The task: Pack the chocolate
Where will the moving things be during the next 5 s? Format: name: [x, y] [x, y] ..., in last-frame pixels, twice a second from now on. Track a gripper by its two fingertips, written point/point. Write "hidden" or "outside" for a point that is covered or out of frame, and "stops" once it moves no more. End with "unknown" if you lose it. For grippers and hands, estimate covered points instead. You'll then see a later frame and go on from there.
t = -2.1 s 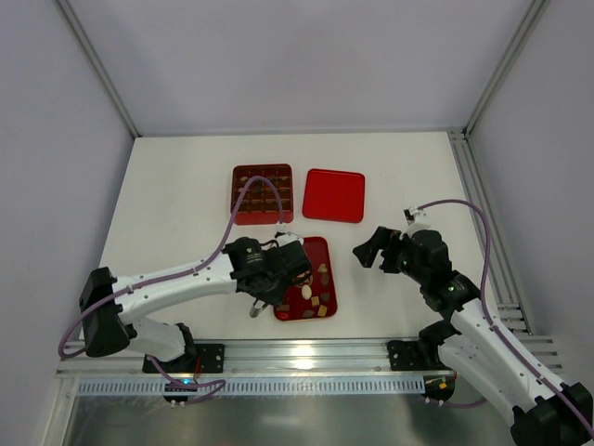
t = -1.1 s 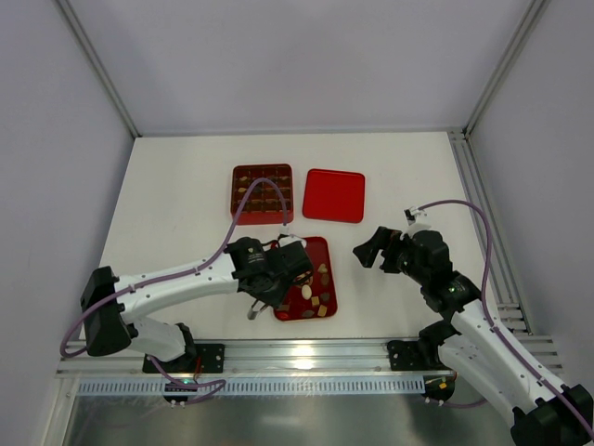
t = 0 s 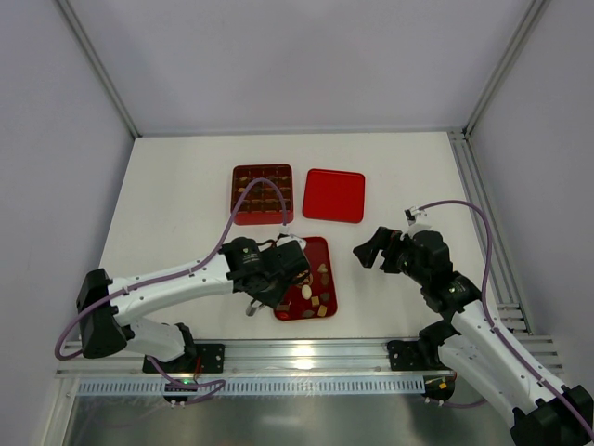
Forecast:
metal tongs: [267, 295] [265, 298] [265, 297] [262, 289] [257, 264] [252, 210] [258, 191] [261, 190] [260, 191] [241, 184] [206, 171]
robot's left gripper: [263, 294]/[275, 301] [262, 296]/[272, 302] [263, 296]/[271, 301] [264, 290]/[271, 294] [260, 265]/[267, 268] [256, 209]/[264, 210] [260, 194]/[267, 195] [262, 195]/[269, 196] [259, 195]/[268, 196] [258, 196]/[268, 198] [205, 172]/[216, 169]

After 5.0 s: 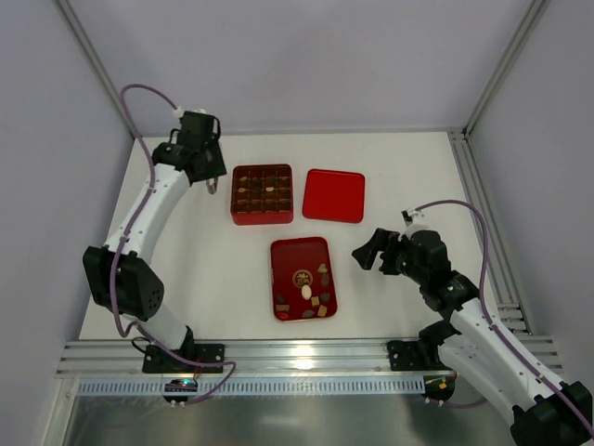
metal tongs: [209, 171] [190, 182] [193, 198] [194, 205] stops
robot's left gripper: [213, 174]/[223, 171] [191, 193]/[200, 189] [193, 213]/[205, 208] [188, 219]/[209, 210] [180, 215]/[207, 203] [186, 181]/[217, 168] [234, 205]/[264, 202] [245, 208]/[273, 205] [269, 204]/[296, 202] [296, 180]/[321, 176] [300, 186]/[324, 182]
robot's right gripper: [354, 252]/[379, 254] [353, 251]/[378, 252] [352, 251]/[377, 252] [352, 252]/[377, 253] [352, 249]/[378, 251] [347, 212]/[374, 218] [355, 187]/[371, 192] [361, 194]/[369, 197] [363, 197]/[365, 197] [363, 199]/[363, 199] [372, 195]/[372, 195]

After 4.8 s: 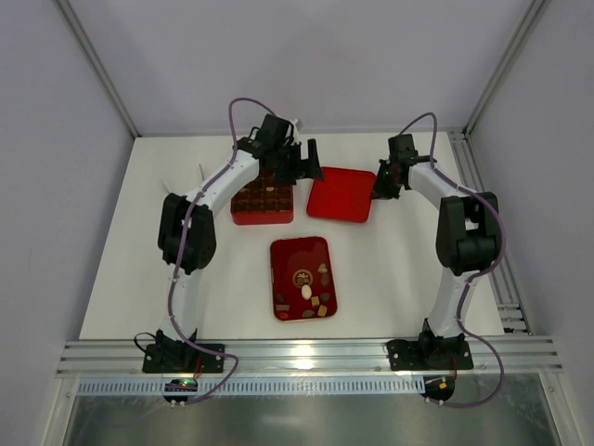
red square lid: [341, 194] [336, 191] [332, 186] [325, 186] [316, 187] [308, 190] [302, 185] [283, 152] [261, 161] [252, 168] [251, 171]
robot's left gripper: [299, 182]/[323, 179] [302, 186]/[325, 181] [311, 188]/[315, 186] [307, 183]/[308, 182] [292, 183]/[293, 182] [290, 187]/[291, 186] [271, 181]/[290, 166] [201, 132]/[222, 113] [208, 160]/[229, 145] [212, 177]/[233, 163] [211, 185]/[233, 172]
robot's right gripper: [372, 196]/[372, 196] [369, 197]/[369, 197] [362, 194]/[362, 194] [341, 192]/[366, 195] [295, 228]/[316, 204] [306, 212]/[314, 199] [306, 195]/[307, 193] [278, 159]/[279, 158] [267, 172]/[267, 172] [262, 162]/[262, 163] [262, 171]/[262, 173]

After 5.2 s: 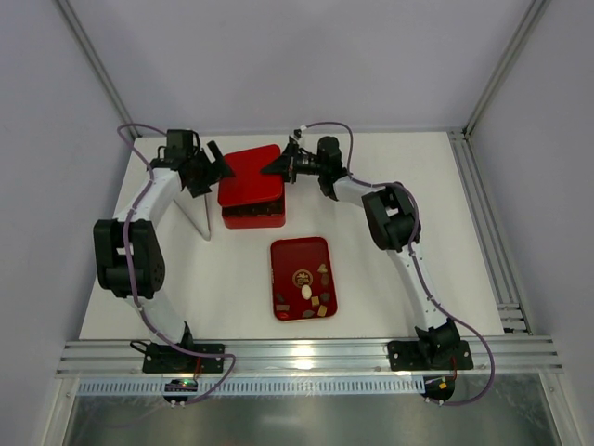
red square lid: [251, 176] [251, 181] [252, 186] [253, 190] [255, 190] [258, 190] stops
robot's left gripper: [213, 188]/[234, 174] [215, 192]/[235, 179] [216, 194]/[237, 181] [218, 196]/[238, 182] [222, 200]/[242, 187] [226, 201]/[245, 188] [229, 200]/[248, 187] [232, 194]/[251, 182] [226, 196]/[247, 185] [229, 203]/[250, 192] [233, 209]/[251, 198]
robot's right gripper: [259, 173]/[259, 174] [259, 179]/[259, 180] [261, 186]/[261, 187] [263, 187]/[263, 188] [270, 184]/[271, 188] [278, 184]/[279, 189] [288, 183]/[289, 188] [292, 184]/[295, 189] [295, 186]/[300, 192] [289, 192]/[297, 199] [288, 199]/[297, 205]

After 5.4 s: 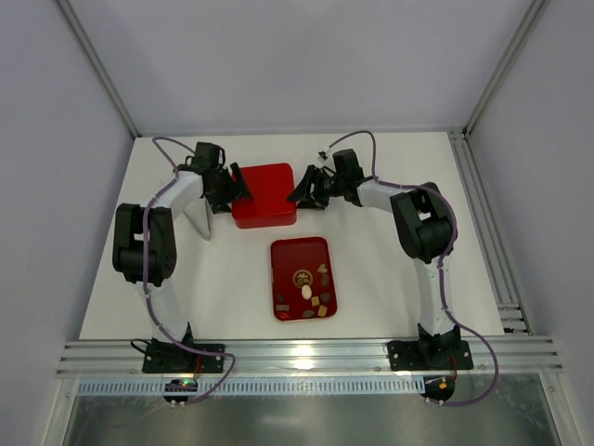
robot's left gripper: [233, 209]/[252, 198] [234, 202]/[254, 192] [235, 196]/[256, 187] [236, 195]/[257, 187] [241, 194]/[263, 186] [231, 200]/[255, 191] [234, 207]/[252, 191] [238, 201]/[250, 188] [238, 199]/[249, 187] [231, 207]/[246, 195] [234, 208]/[249, 198]

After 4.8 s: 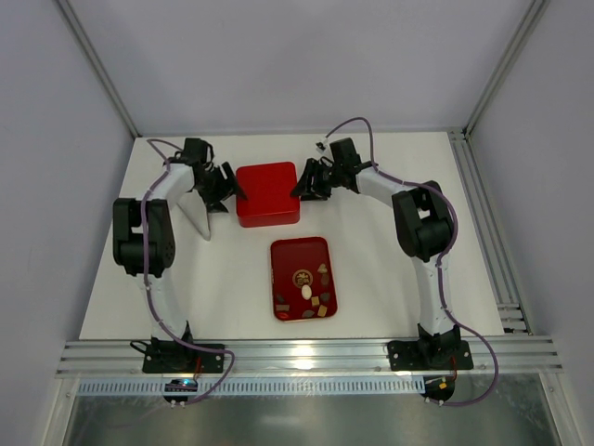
red square lid: [267, 190] [267, 190] [269, 188] [270, 184] [270, 179] [269, 177] [271, 178] [274, 180] [278, 182] stops
red compartment box: [267, 195] [267, 195] [269, 194] [270, 190] [270, 186] [269, 184] [271, 185] [274, 186] [278, 189] stops
robot's left gripper: [230, 210]/[246, 199] [239, 207]/[254, 198] [240, 206]/[254, 198] [236, 199]/[256, 188] [235, 182]/[255, 170] [236, 174]/[255, 162] [243, 172]/[262, 161] [246, 177]/[262, 167] [248, 180]/[262, 171] [250, 181]/[262, 173] [236, 184]/[257, 174]
robot's right gripper: [291, 195]/[300, 199] [292, 198]/[300, 201] [293, 202]/[302, 206] [295, 184]/[308, 191] [294, 163]/[305, 172] [292, 154]/[302, 164] [291, 158]/[299, 165] [293, 162]/[302, 169] [297, 169]/[306, 175] [300, 175]/[311, 182] [307, 157]/[322, 167]

